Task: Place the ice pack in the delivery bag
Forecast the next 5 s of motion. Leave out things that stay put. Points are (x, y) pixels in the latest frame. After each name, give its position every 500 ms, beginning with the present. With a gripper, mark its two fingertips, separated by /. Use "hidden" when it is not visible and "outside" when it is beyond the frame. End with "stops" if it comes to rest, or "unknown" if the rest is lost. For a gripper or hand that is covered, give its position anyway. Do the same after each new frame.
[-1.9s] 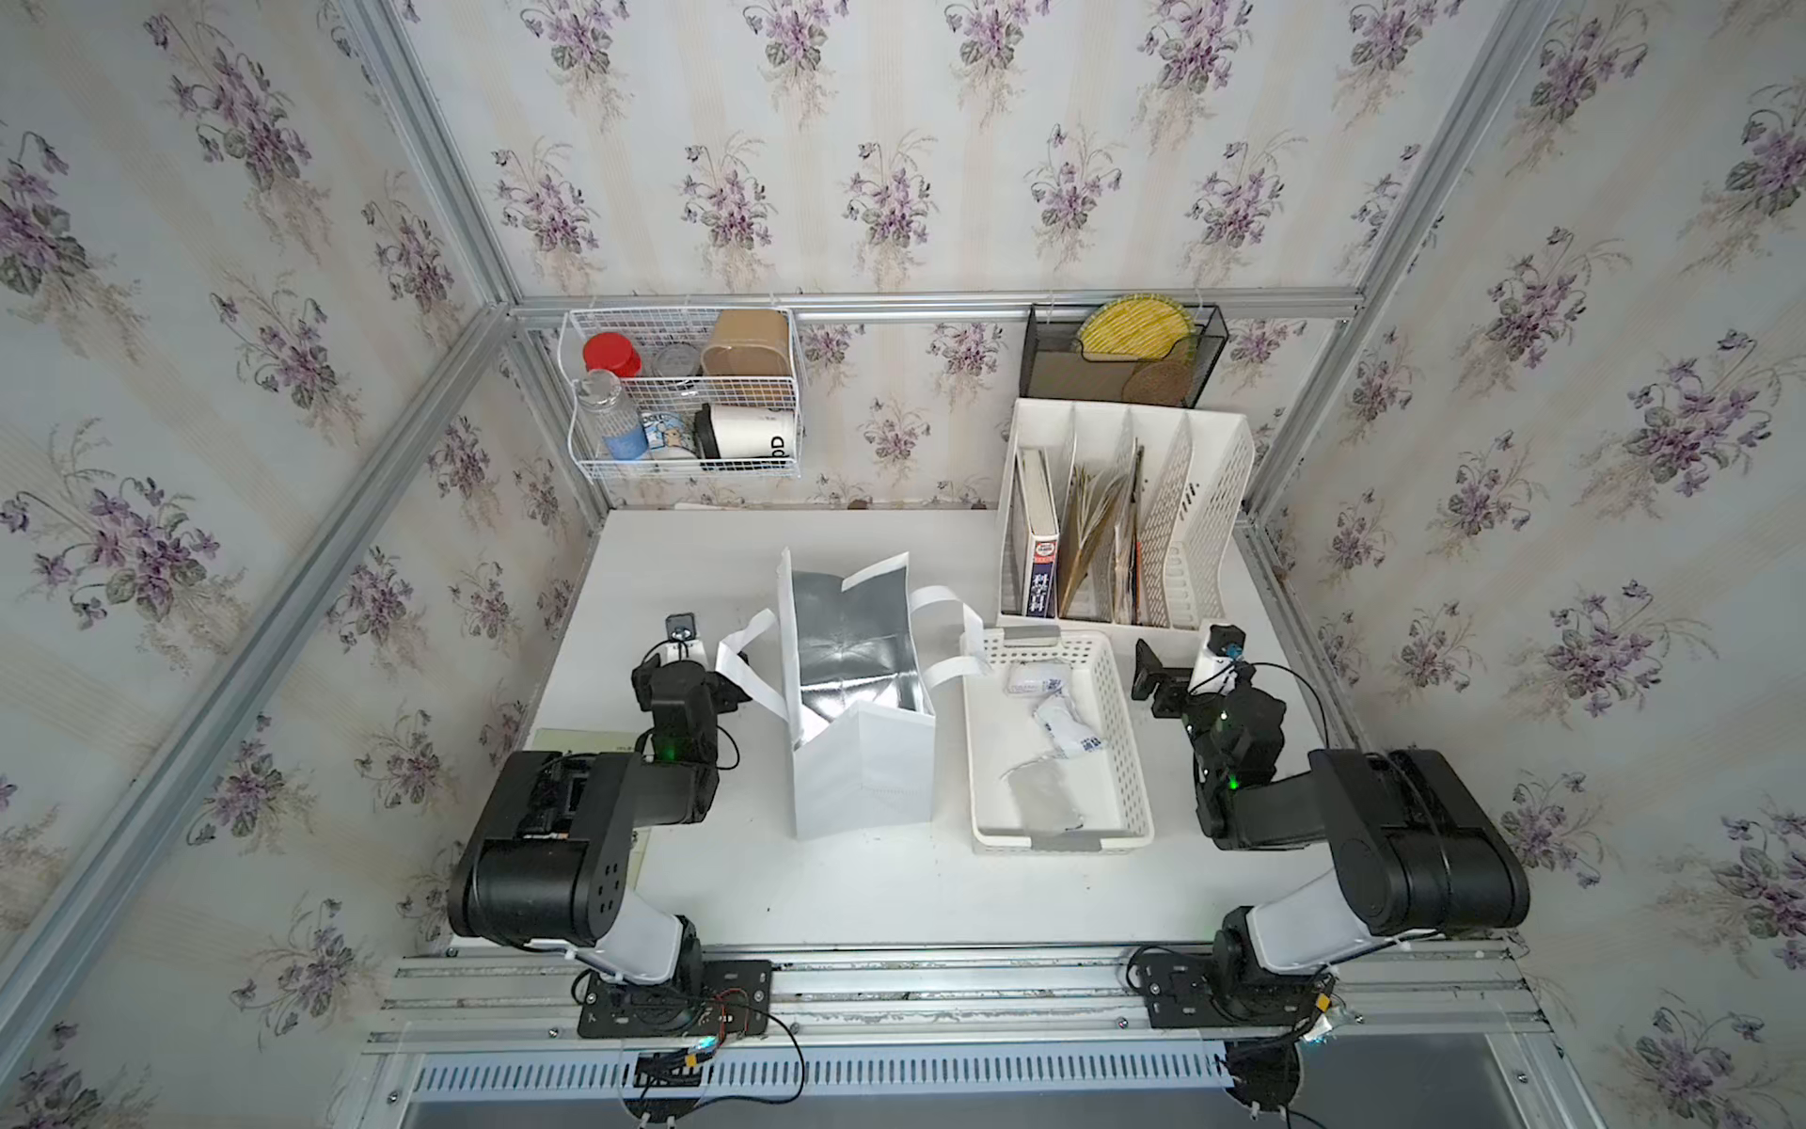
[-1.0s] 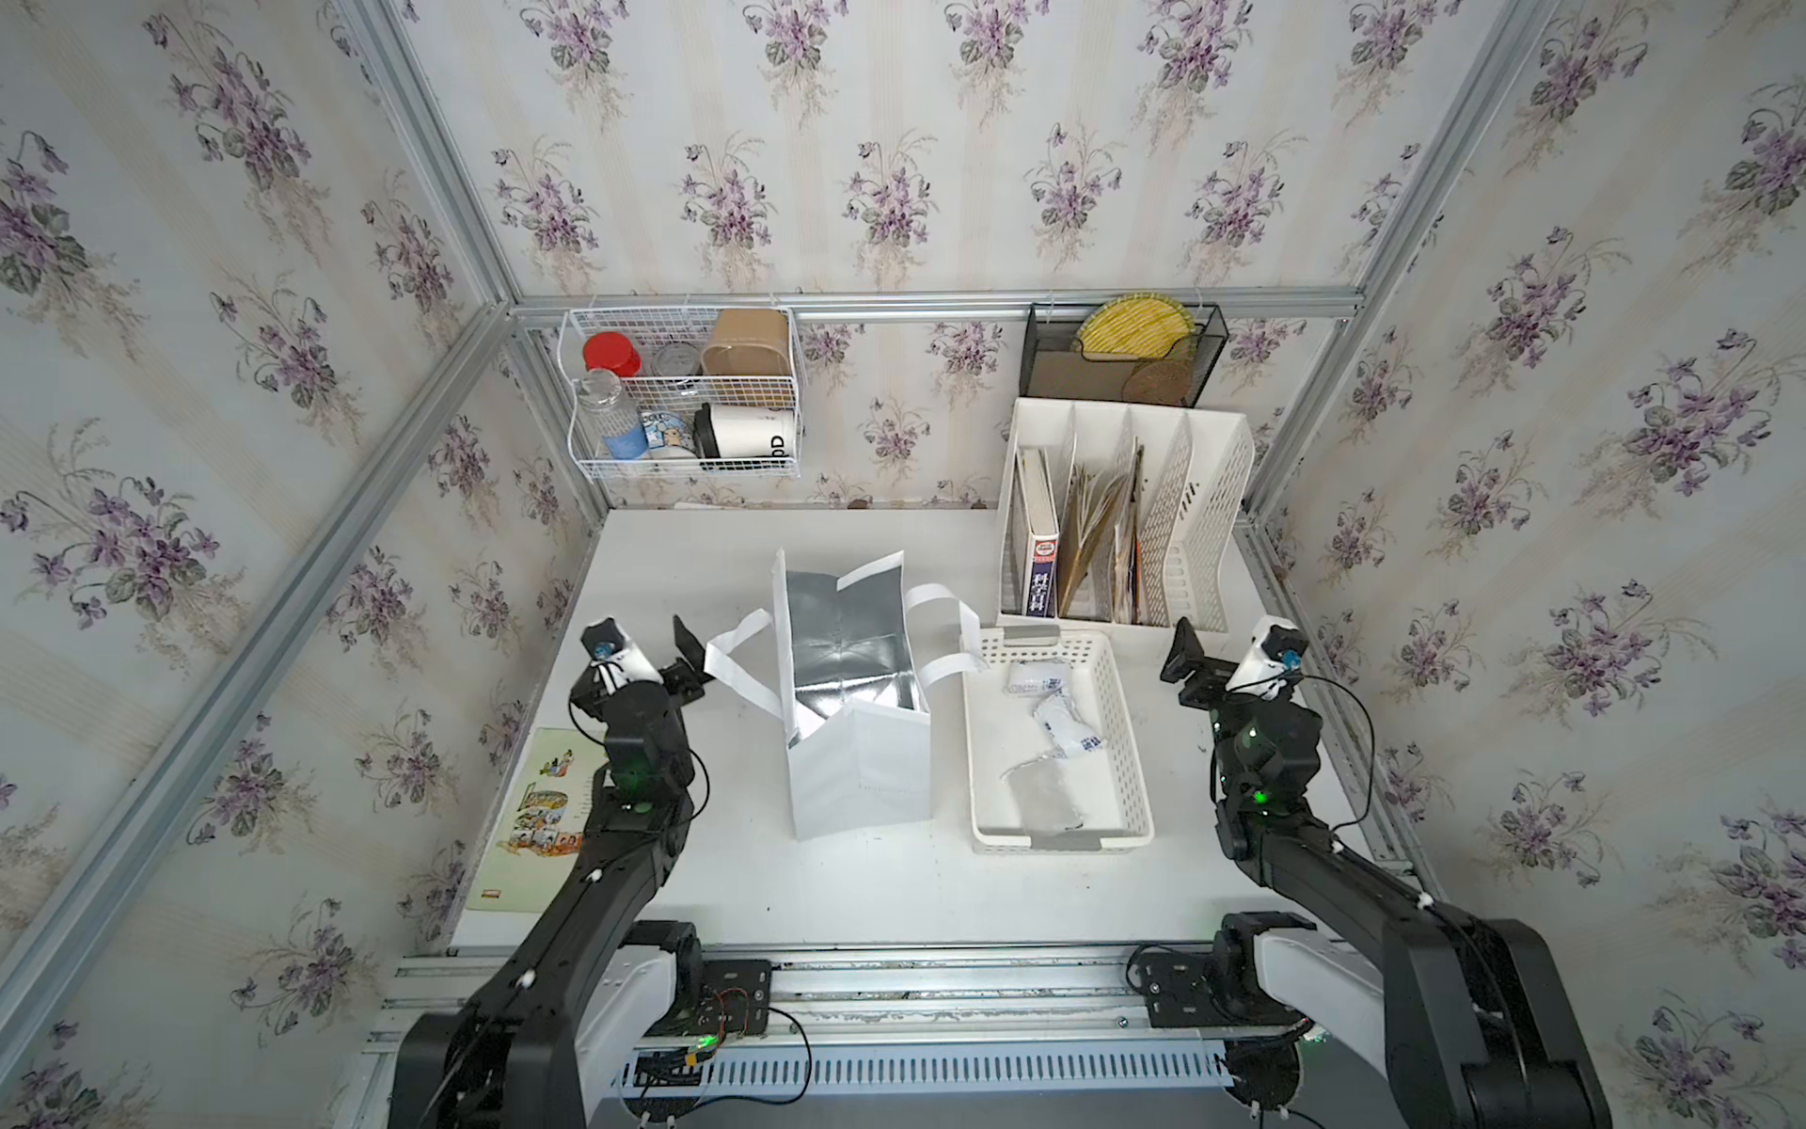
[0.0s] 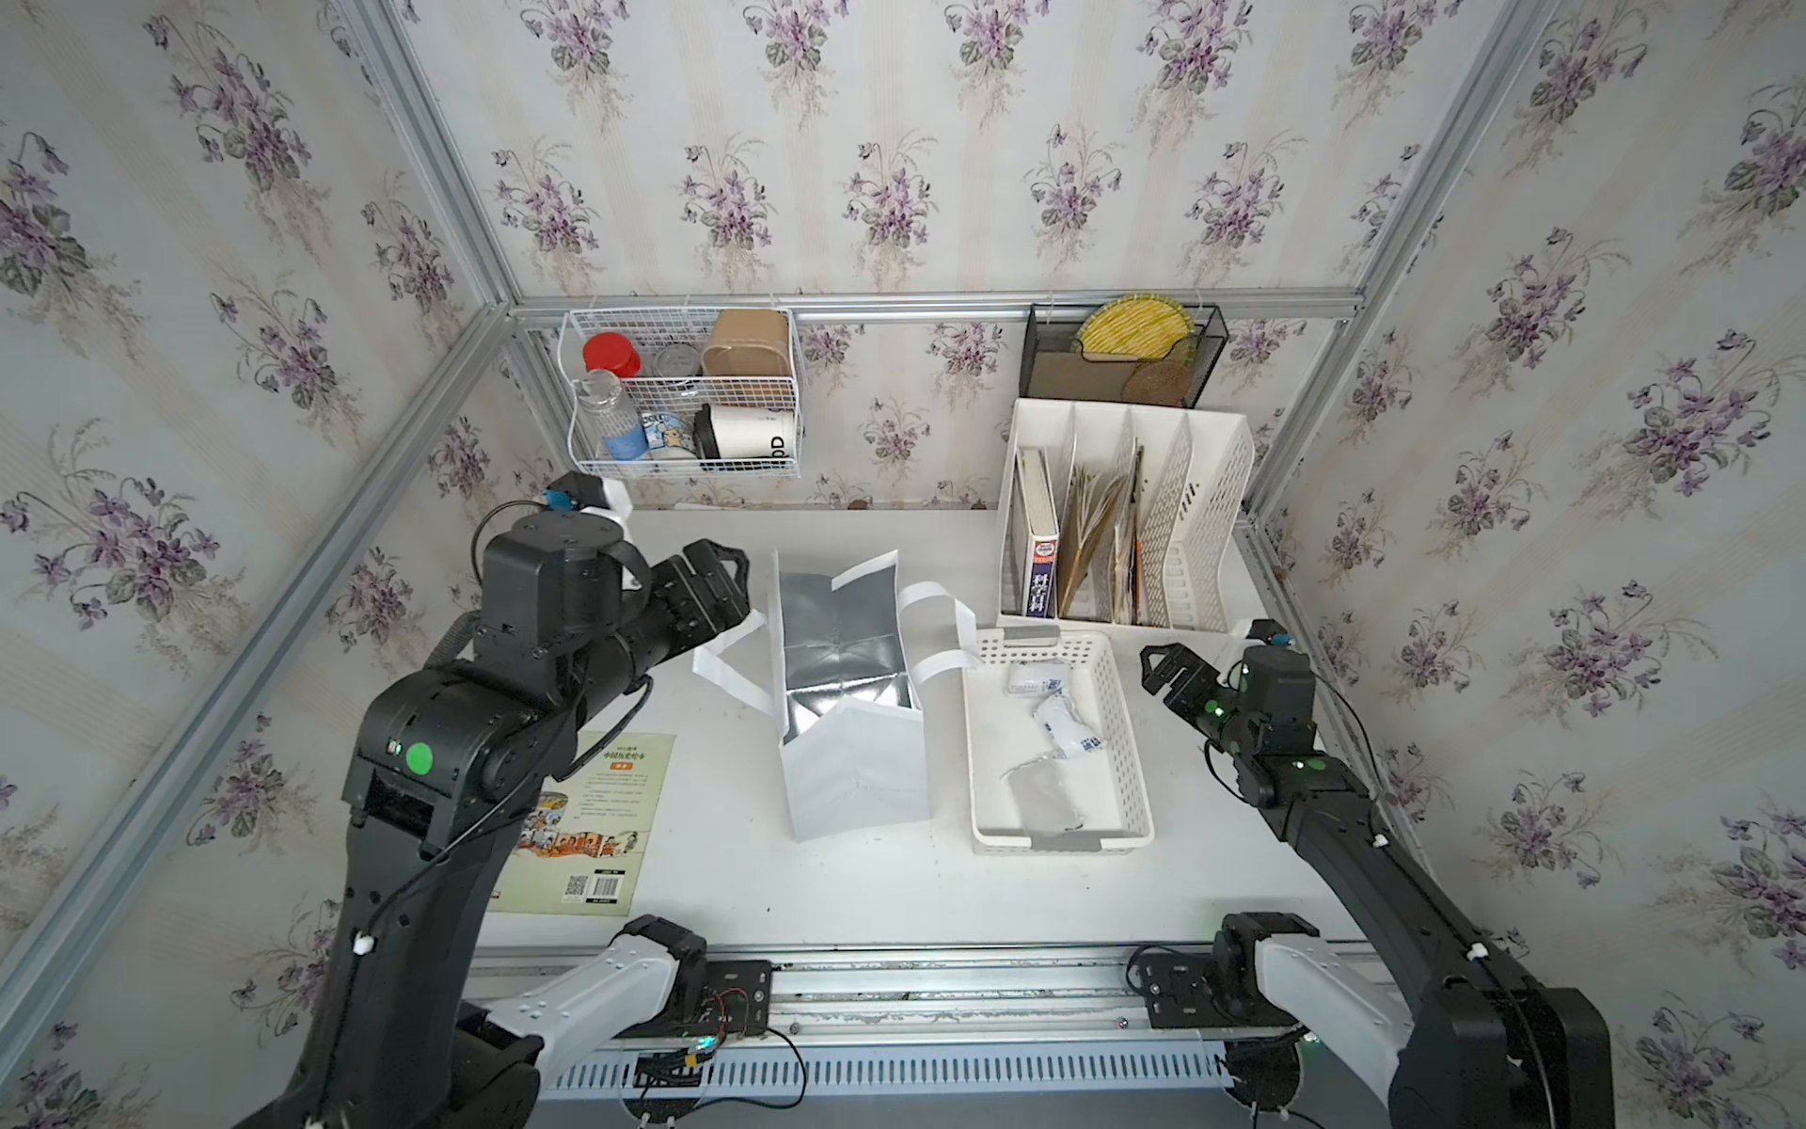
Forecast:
white insulated delivery bag: (849, 700) (849, 700) (849, 700) (845, 700) (833, 702) (820, 704) (807, 706) (799, 704) (790, 703) (781, 709) (773, 714)
robot's left gripper: (667, 593)/(735, 557) (741, 639)/(823, 632) (739, 643)/(811, 641) (749, 629)/(792, 627) (733, 592)/(736, 592) (748, 599)/(751, 599) (758, 614)/(760, 614) (746, 607)/(748, 607) (741, 603)/(744, 604) (770, 612)/(773, 612) (771, 611)/(773, 611)
robot's right gripper: (1146, 651)/(1195, 688) (1144, 653)/(1193, 689) (1137, 656)/(1185, 690) (1138, 658)/(1186, 693) (1133, 661)/(1183, 695) (1042, 652)/(1091, 663) (893, 672)/(939, 674) (877, 660)/(934, 666) (854, 699)/(875, 699) (869, 733)/(873, 733) (878, 701)/(933, 694)

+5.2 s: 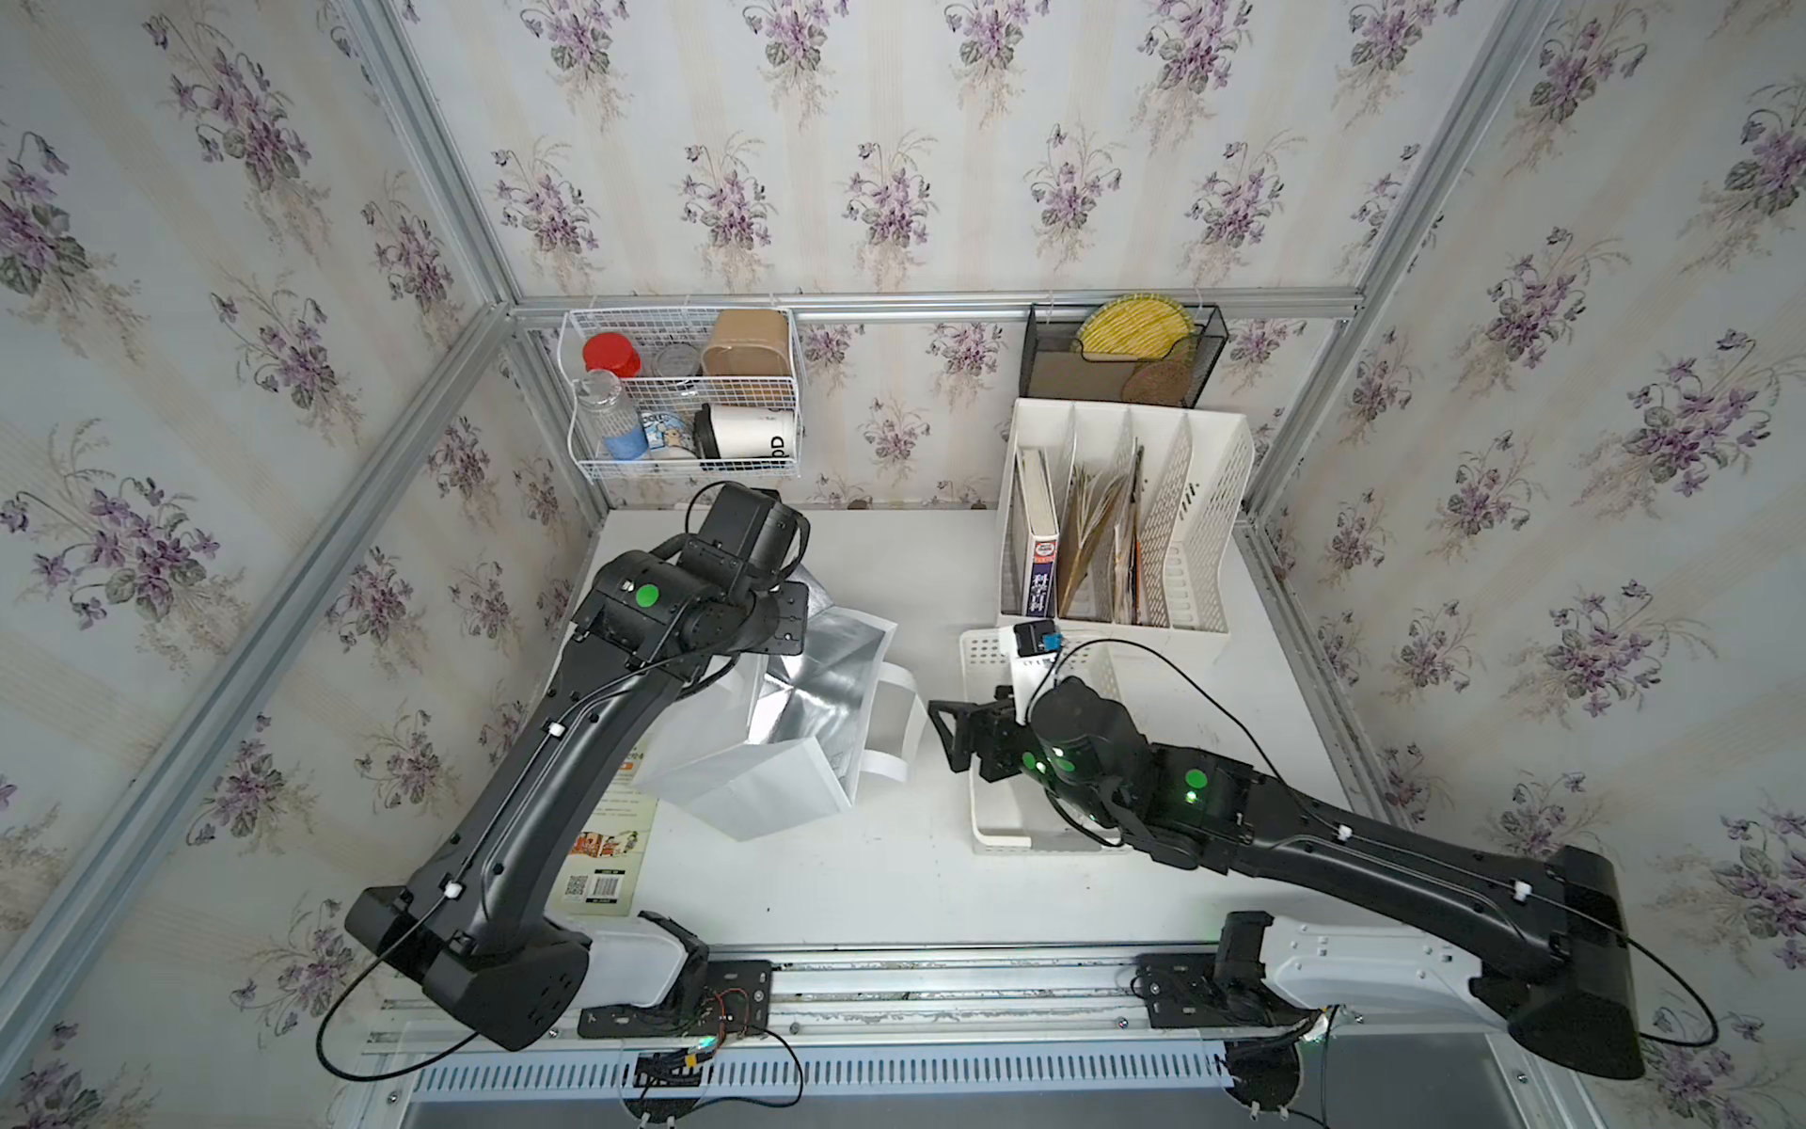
white insulated delivery bag: (773, 714) (776, 714) (779, 714) (779, 714) (786, 716) (798, 718) (818, 717) (844, 710) (829, 720) (821, 718) (817, 706)
translucent ice pack: (1041, 793) (1041, 793) (1041, 793) hidden (1030, 728) (1026, 707) (1004, 675) (913, 657) (876, 656) (847, 677) hidden
robot's right gripper: (930, 705)/(993, 691) (1032, 742)/(1101, 735) (1017, 782)/(1079, 769) (1016, 803)/(1067, 791) (1020, 765)/(1036, 762) (1024, 720)/(1044, 718) (996, 670)/(1013, 666) (897, 653)/(914, 645) (857, 650)/(875, 642) (828, 691)/(856, 678) (852, 651)/(912, 627)

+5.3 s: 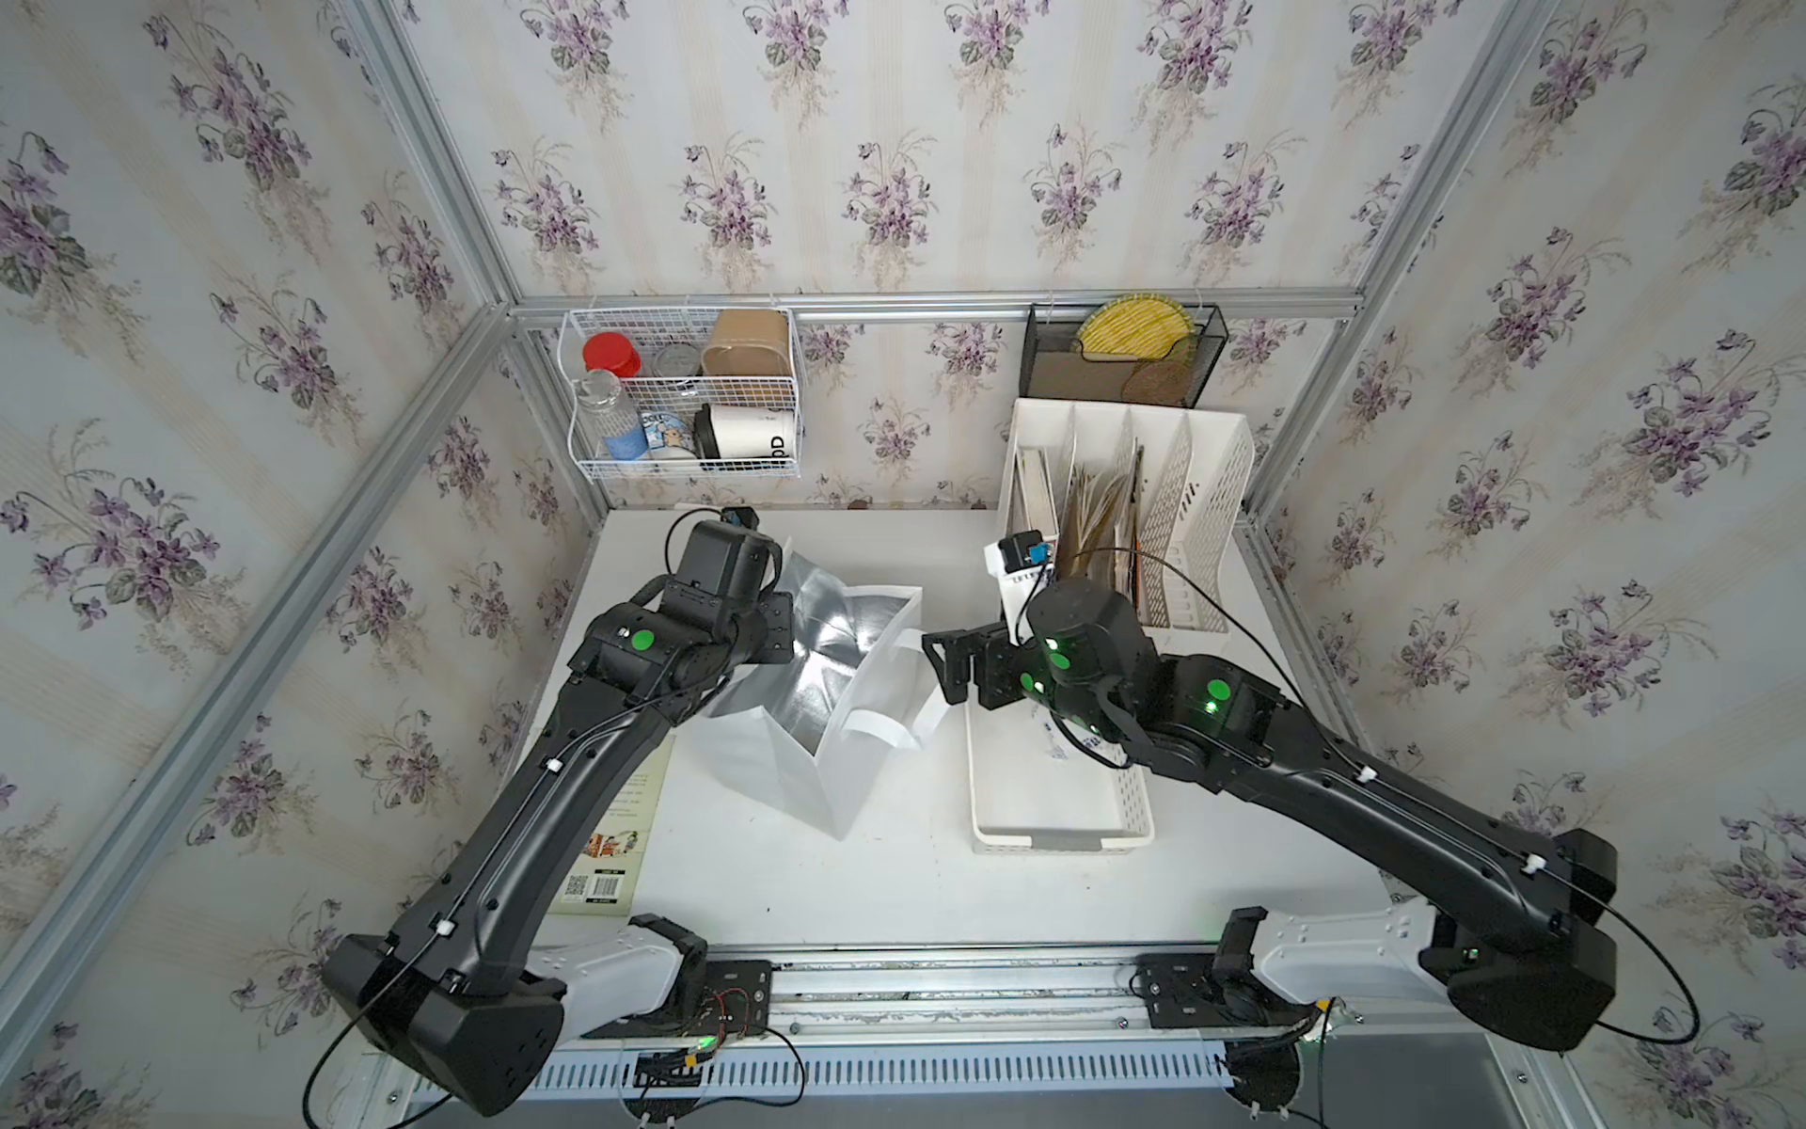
blue-printed white ice pack: (1064, 723) (1064, 723) (1064, 723) (1064, 723) (1064, 722) (1063, 713) (1041, 673) (967, 583) (834, 577) (811, 612) hidden
robot's right gripper: (924, 639)/(999, 618) (1046, 702)/(1107, 700) (1044, 710)/(1100, 711) (1037, 729)/(1096, 730) (1040, 731)/(1086, 731) (1046, 731)/(1074, 731) (1044, 702)/(1063, 703) (948, 592)/(968, 587) (822, 588)/(843, 582) (804, 628)/(826, 620) (802, 617)/(849, 601)

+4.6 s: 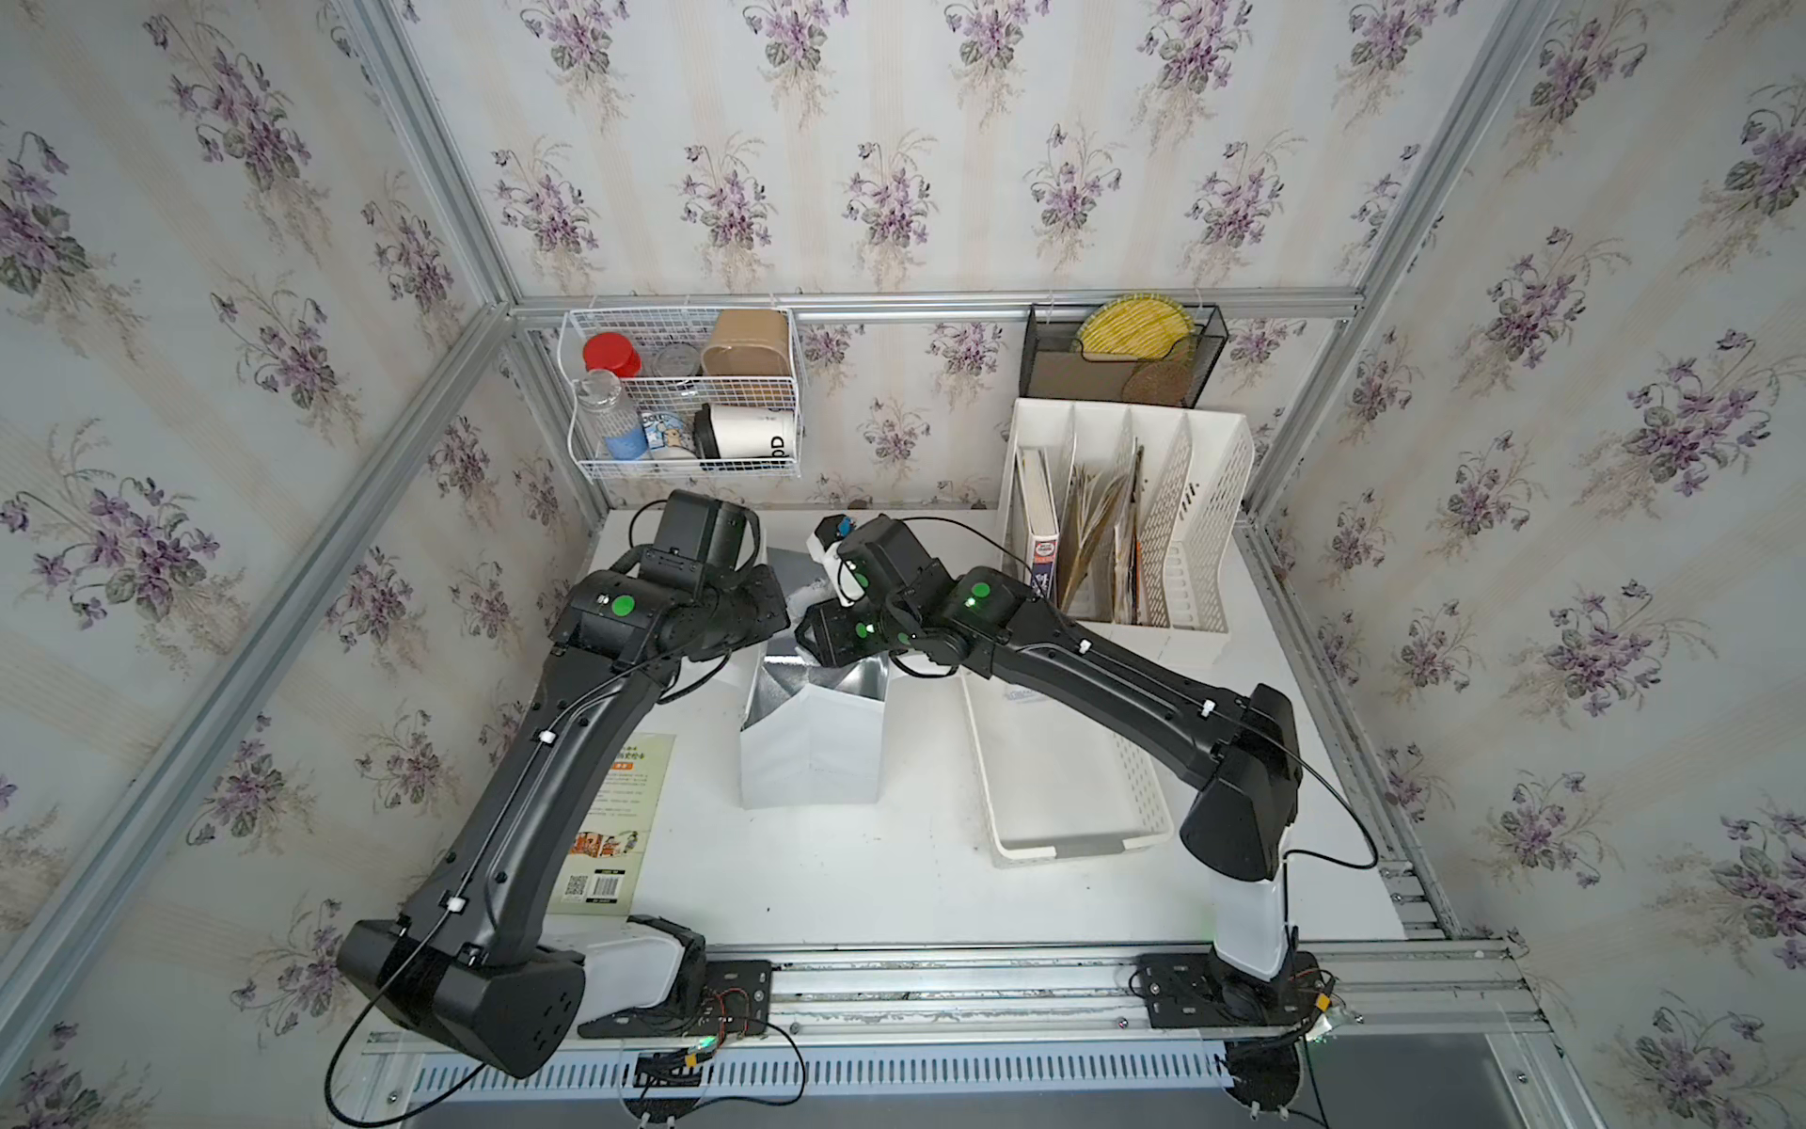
small printed ice pack: (1036, 680) (1036, 680) (1036, 680) (1036, 680) (1036, 680) hidden hidden hidden hidden (959, 593) (881, 596)
robot's right gripper: (798, 634)/(828, 624) (816, 609)/(863, 593) (1015, 624)/(1079, 637) (1026, 659)/(1084, 685) (1024, 666)/(1077, 685) (1037, 702)/(1087, 715) (1040, 692)/(1102, 718) (1035, 699)/(1083, 722) (1060, 712)/(1083, 723) (1007, 640)/(1033, 642) (841, 590)/(868, 580)

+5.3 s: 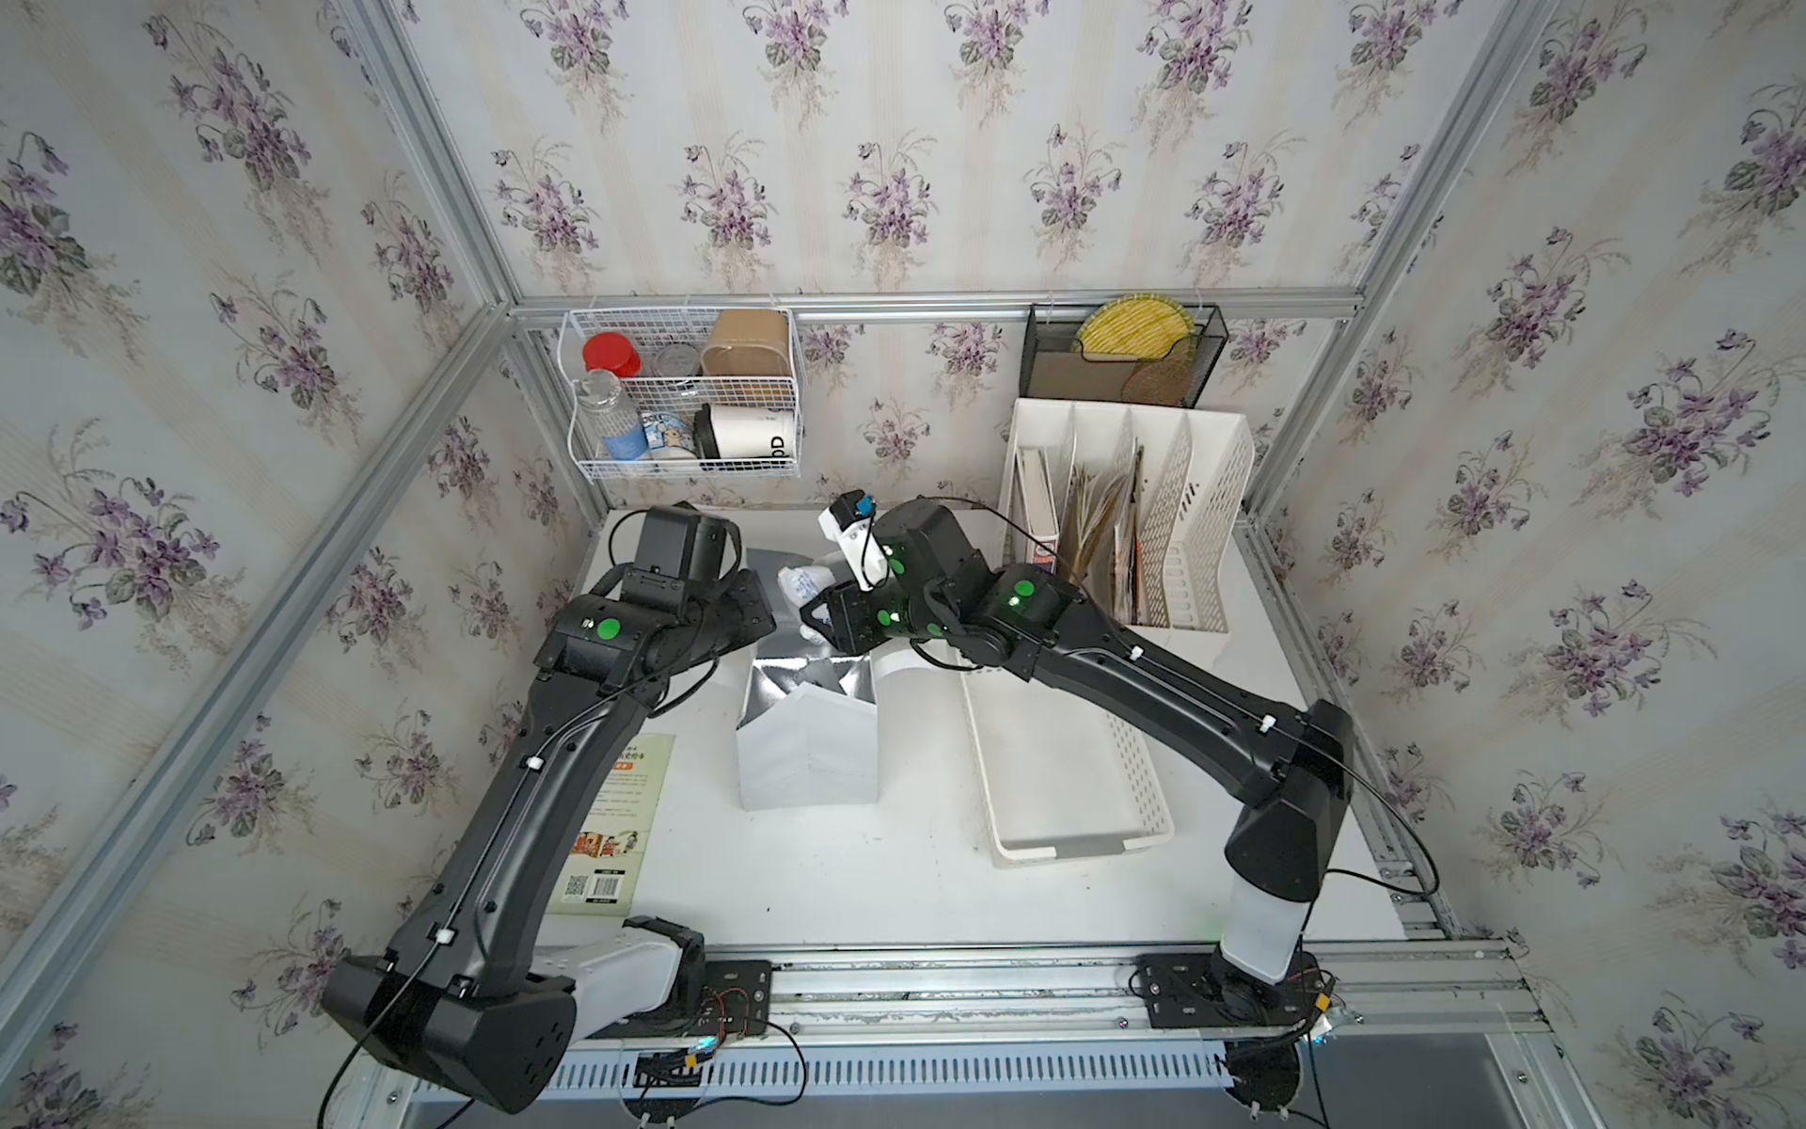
white insulated delivery bag: (810, 680) (812, 683) (816, 682) (816, 681) (817, 679) (822, 672) (815, 660) (829, 700) stops
translucent ice pack: hidden hidden hidden hidden hidden hidden (830, 694) (854, 746) hidden hidden hidden
blue-printed white ice pack: hidden hidden hidden hidden hidden hidden (839, 687) (867, 740) hidden hidden hidden
small printed ice pack: (810, 598) (816, 624) hidden hidden hidden hidden (827, 671) (848, 721) (848, 730) stops
robot's left gripper: (751, 610)/(753, 609) (749, 609)/(751, 608) (751, 609)/(753, 608) (756, 609)/(758, 608) (759, 608)/(761, 607) (759, 604)/(761, 604) (733, 580)/(736, 579) (774, 592)/(776, 593) (800, 602)/(818, 602) (776, 578)/(821, 576) (712, 685)/(768, 683)
robot's right gripper: (805, 612)/(832, 600) (806, 632)/(854, 608) (836, 560)/(898, 525) (841, 569)/(881, 520) (833, 566)/(860, 525) (855, 546)/(856, 545) (876, 565)/(879, 563) (918, 660)/(921, 659) (910, 661)/(933, 654) (892, 625)/(951, 602) (881, 638)/(933, 610)

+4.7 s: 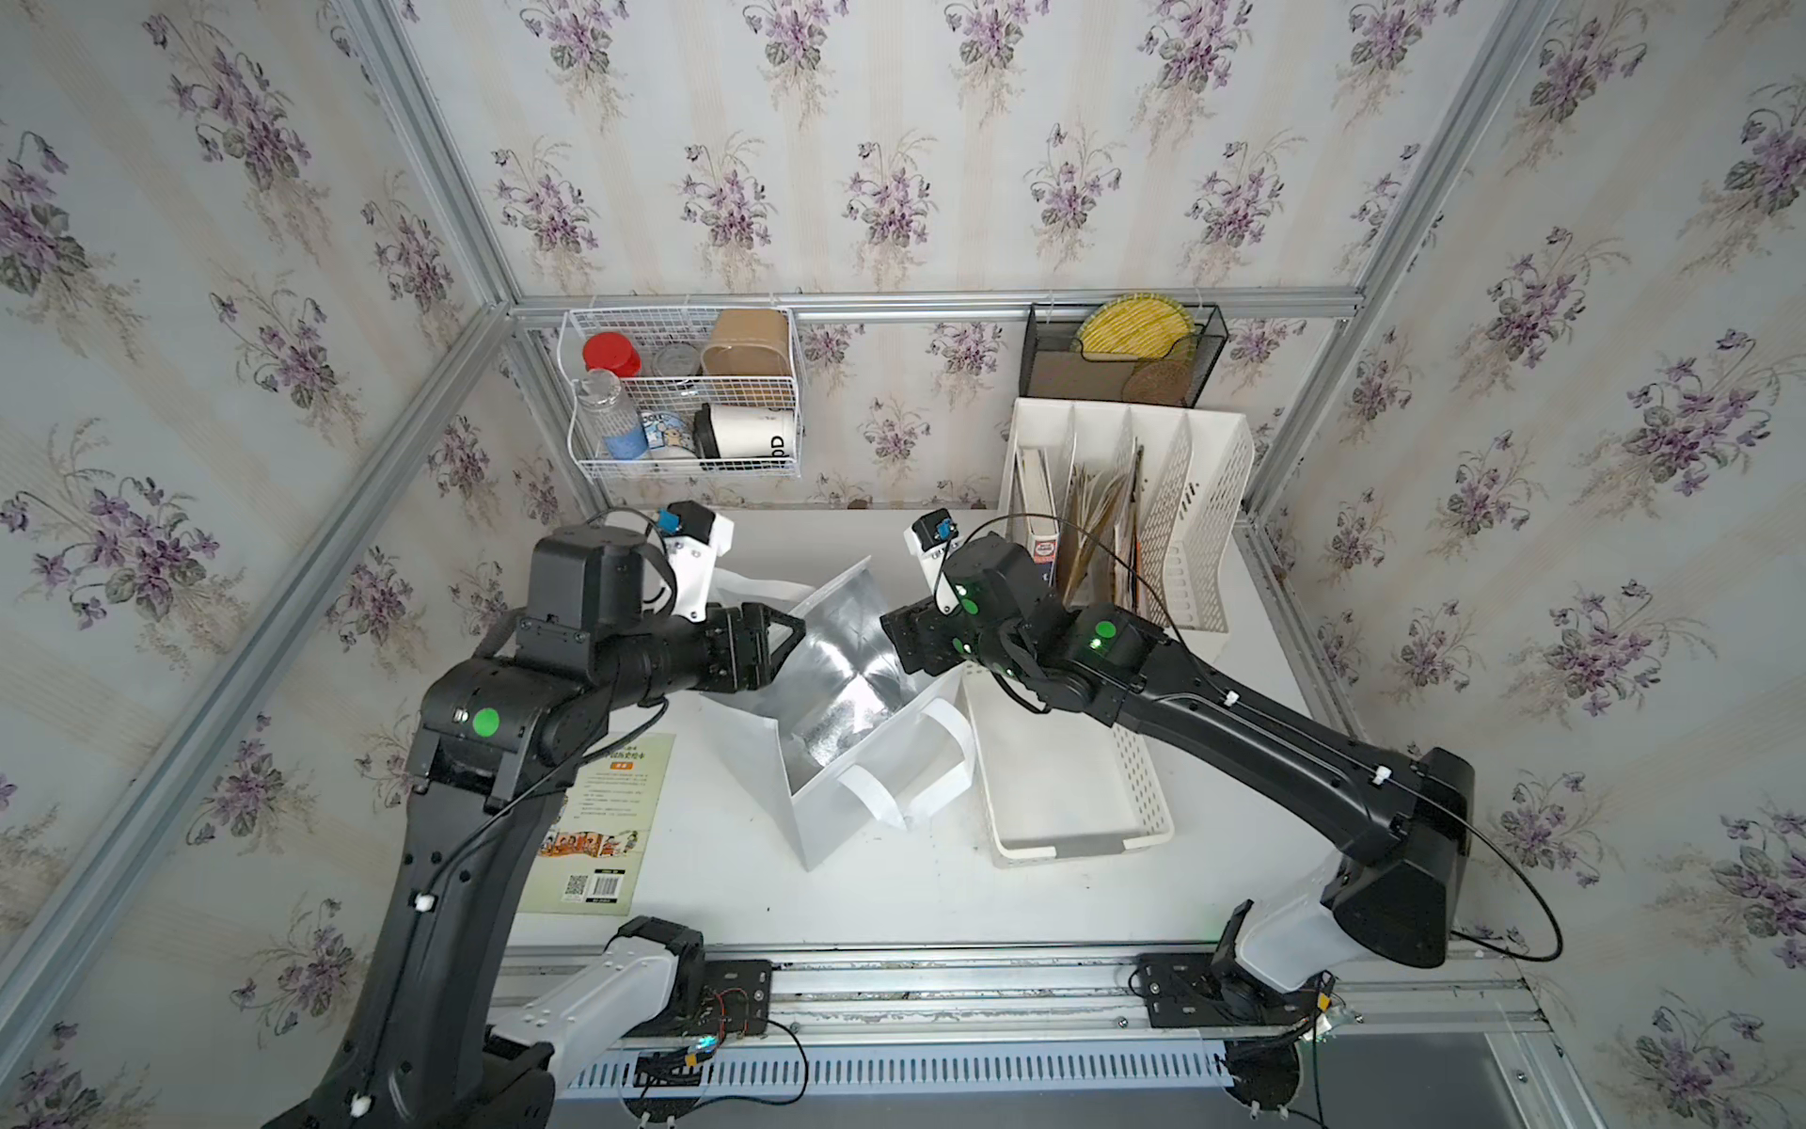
robot's left gripper: (751, 625)/(802, 626) (702, 711)/(757, 704) (721, 668)/(771, 656) (715, 644)/(766, 639) (687, 641)/(740, 638) (686, 661)/(739, 658) (693, 662)/(745, 660) stops
robot's right gripper: (885, 621)/(942, 594) (892, 638)/(927, 619) (918, 663)/(921, 662) (945, 652)/(1006, 624) (1020, 560)/(1083, 533) (949, 572)/(966, 548) (918, 600)/(931, 575) (909, 589)/(918, 575) (917, 588)/(921, 581) (920, 587)/(921, 585) (918, 571)/(920, 569)

